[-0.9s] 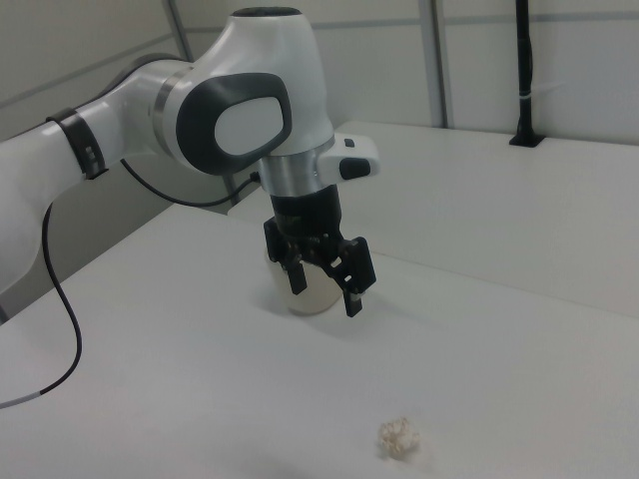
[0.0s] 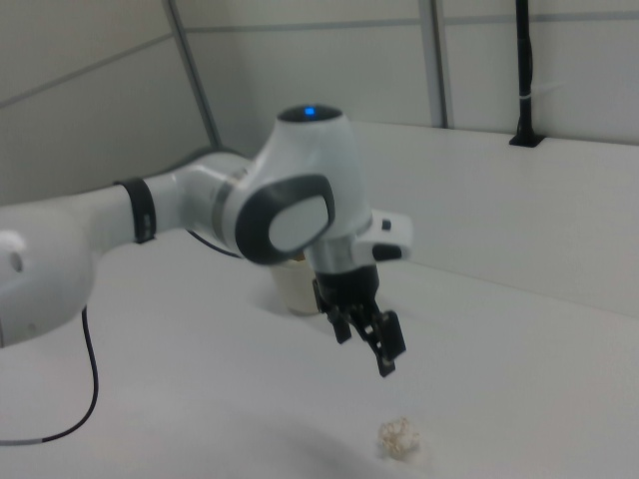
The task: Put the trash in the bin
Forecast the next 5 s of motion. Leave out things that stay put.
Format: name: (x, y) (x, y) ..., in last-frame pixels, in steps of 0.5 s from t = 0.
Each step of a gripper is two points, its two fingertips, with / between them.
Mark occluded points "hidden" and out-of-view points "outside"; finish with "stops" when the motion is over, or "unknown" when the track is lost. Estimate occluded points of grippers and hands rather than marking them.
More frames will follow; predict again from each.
crumpled white paper ball: (398, 438) (398, 438) (398, 438) (398, 439) (402, 437) (359, 348) (311, 253) (286, 241) hidden hidden hidden
gripper: (387, 371)/(348, 342) (403, 412)/(373, 377) (405, 442)/(376, 406) (420, 464)/(394, 428) (418, 453)/(402, 432) (389, 369)/(380, 359) (322, 260)/(315, 253) (288, 233)/(279, 225) (313, 244)/(291, 223) (280, 258)/(249, 243) (309, 286)/(268, 274)

